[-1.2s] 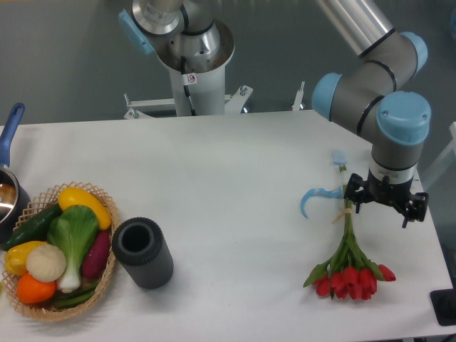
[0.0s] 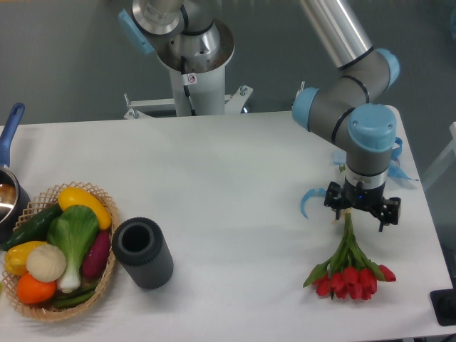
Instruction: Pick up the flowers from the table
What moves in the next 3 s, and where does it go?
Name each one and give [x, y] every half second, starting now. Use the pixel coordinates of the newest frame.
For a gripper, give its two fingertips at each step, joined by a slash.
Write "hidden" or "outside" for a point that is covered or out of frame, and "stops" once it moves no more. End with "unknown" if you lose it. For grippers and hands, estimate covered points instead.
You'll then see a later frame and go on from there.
bunch of red tulips: [349, 253] [349, 253] [349, 253] [343, 252] [358, 255] [378, 258] [376, 248]
gripper: [382, 227]/[342, 216] [369, 228]/[331, 217] [362, 234]/[333, 225] [350, 232]/[341, 229] [358, 233]/[357, 232] [386, 237]/[385, 236] [383, 224]/[381, 223]

